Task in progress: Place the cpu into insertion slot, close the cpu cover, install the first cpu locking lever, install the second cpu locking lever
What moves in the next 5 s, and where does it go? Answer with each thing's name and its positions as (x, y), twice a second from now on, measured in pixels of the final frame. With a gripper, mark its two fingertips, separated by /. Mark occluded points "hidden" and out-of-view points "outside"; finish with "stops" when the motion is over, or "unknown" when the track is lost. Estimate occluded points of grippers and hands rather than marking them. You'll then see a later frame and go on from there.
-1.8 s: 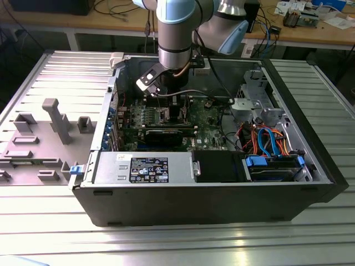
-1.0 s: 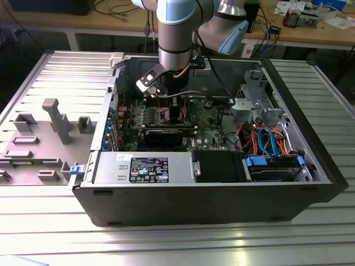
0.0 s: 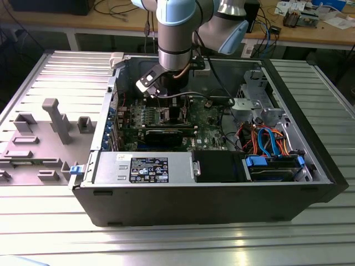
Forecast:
gripper: (173, 122)/(173, 111) (173, 122)/(173, 111) (174, 122)/(173, 110) (173, 122)/(173, 110) (174, 121)/(173, 109) (174, 121)/(173, 109) (174, 120)/(174, 108) (174, 120)/(174, 108) (174, 114)/(174, 109) (174, 108)/(174, 108) (175, 106)/(174, 106)

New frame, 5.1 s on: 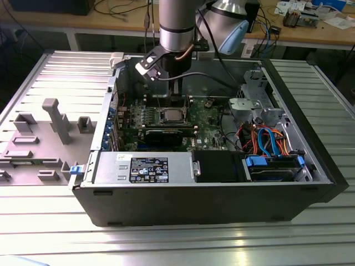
gripper: (175, 105)/(175, 105) (175, 103)/(175, 103) (175, 100)/(175, 100) (175, 99)/(175, 99) (175, 97)/(175, 96) (175, 96)/(175, 96) (175, 96)/(175, 96) (177, 96)/(177, 96) stops

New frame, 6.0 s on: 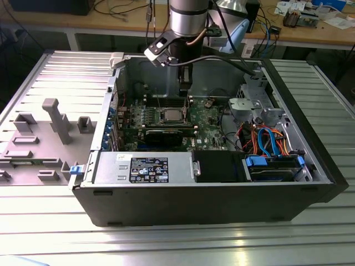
metal CPU socket cover: (185, 109) (185, 109) (185, 109) (185, 109) (185, 109) (185, 109) (185, 109) (185, 109) (183, 110) (180, 111) (178, 112)
gripper: (183, 96)/(182, 96) (183, 96)/(183, 96) (184, 96)/(184, 96) (185, 97)/(185, 96) (185, 97)/(185, 96) (187, 97)/(187, 96) (188, 97)/(188, 97) (189, 97)/(189, 97) (191, 97)/(191, 97) (193, 98)/(193, 98) (194, 100)/(194, 100)

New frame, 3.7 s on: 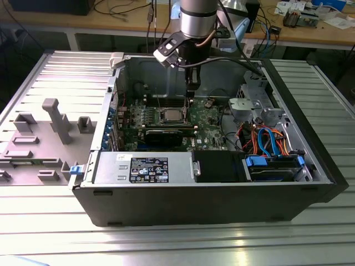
metal CPU socket cover: (185, 109) (182, 110) (179, 112) (177, 113) (174, 114) stops
gripper: (189, 97)/(189, 97) (192, 97)/(192, 97) (194, 98)/(194, 98) (194, 100)/(194, 100) (193, 100)/(193, 100) (191, 101)/(191, 101) (186, 102)/(186, 102) (180, 104)/(180, 104) (180, 106)/(180, 105) (178, 107)/(178, 106) (177, 107)/(177, 107)

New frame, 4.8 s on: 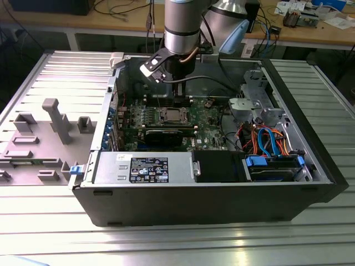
gripper: (177, 107)/(177, 107) (176, 107)/(176, 107) (174, 108)/(174, 108) (172, 109)/(172, 109) (169, 110)/(169, 110) (169, 112)/(169, 112) (168, 114)/(168, 114) (168, 115)/(168, 115) (168, 116)/(168, 115) (171, 115)/(171, 115) (173, 115)/(173, 115)

